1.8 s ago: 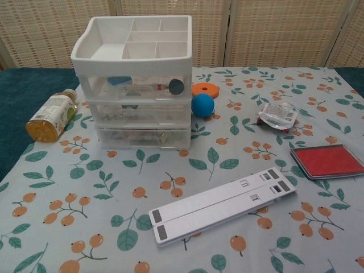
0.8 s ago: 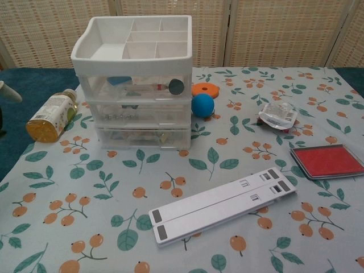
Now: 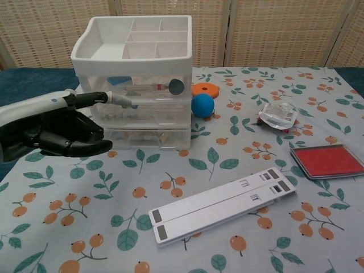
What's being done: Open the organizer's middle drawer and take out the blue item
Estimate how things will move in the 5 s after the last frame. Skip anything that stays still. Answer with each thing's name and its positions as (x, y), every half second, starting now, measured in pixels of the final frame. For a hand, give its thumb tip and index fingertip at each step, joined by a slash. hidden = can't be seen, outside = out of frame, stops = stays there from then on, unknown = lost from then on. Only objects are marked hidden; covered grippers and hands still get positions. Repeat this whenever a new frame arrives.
white plastic drawer organizer: (135, 81) (135, 81) (135, 81) (136, 81) (138, 81) (143, 80) stops
clear plastic drawer: (136, 82) (136, 82) (136, 82) (136, 82) (139, 82) (144, 81) (145, 82) (144, 86) (143, 89) stops
blue and white mahjong tile: (121, 85) (121, 85) (121, 85) (121, 85) (123, 85) (127, 85) (128, 86) (127, 89) (125, 92) stops
beige cosmetic tube: (147, 88) (147, 88) (147, 88) (147, 88) (150, 87) (155, 87) (156, 88) (155, 92) (155, 95) stops
dark round-ended item: (176, 86) (176, 86) (176, 86) (177, 86) (180, 85) (184, 84) (186, 86) (186, 90) (186, 93) stops
five-fingered robot hand: (111, 145)/(131, 105) (163, 123)/(161, 92) (158, 116)/(151, 94) (155, 107)/(147, 93) (158, 96)/(152, 90) (161, 90)/(157, 89) (159, 90)/(162, 91) (156, 97)/(162, 97) (151, 108)/(156, 104) (129, 129)/(132, 108) (94, 119)/(107, 88)

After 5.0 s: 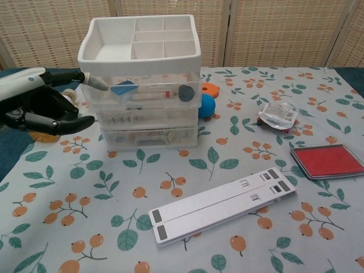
clear plastic drawer: (143, 89) (143, 89) (141, 95) (138, 104) (136, 111) stops
blue and white mahjong tile: (125, 92) (125, 92) (122, 97) (117, 105) (115, 113) stops
beige cosmetic tube: (154, 95) (154, 95) (151, 102) (148, 112) (147, 121) stops
dark round-ended item: (186, 93) (186, 93) (185, 100) (183, 111) (182, 121) stops
five-fingered robot hand: (94, 119)/(107, 88) (94, 113)/(106, 80) (89, 121)/(101, 97) (81, 129)/(95, 112) (74, 135)/(92, 113) (72, 110)/(93, 83) (83, 77)/(104, 51) (104, 94)/(135, 62) (100, 106)/(142, 74) (104, 112)/(152, 82) (108, 115)/(156, 86)

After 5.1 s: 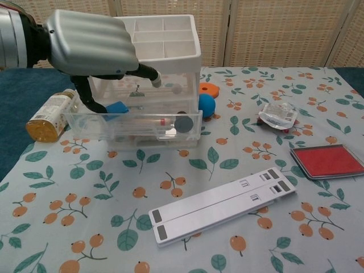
blue and white mahjong tile: (115, 114) (115, 114) (115, 114) (121, 113) (128, 111) (131, 109) (131, 109) (131, 109) (131, 109) (131, 109) (128, 110)
five-fingered robot hand: (109, 115)/(157, 87) (111, 112)/(162, 85) (109, 112)/(162, 88) (109, 114)/(165, 91) (113, 111)/(168, 87) (109, 112)/(165, 86) (111, 117)/(163, 93) (115, 116)/(159, 95) (118, 118)/(152, 100) (121, 118)/(146, 102) (119, 119)/(140, 102)

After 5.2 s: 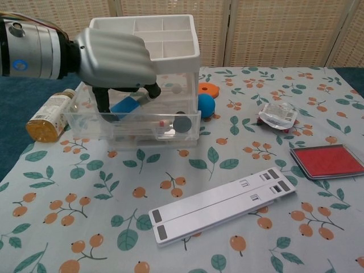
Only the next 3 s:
blue and white mahjong tile: (126, 111) (122, 102) (85, 81) (36, 84) (7, 123) (33, 161) (39, 179)
five-fingered robot hand: (118, 120)/(138, 102) (115, 115)/(133, 92) (80, 96)/(95, 68) (35, 99)/(42, 71) (6, 137)/(11, 112) (29, 170)/(39, 142) (18, 156)/(39, 114)

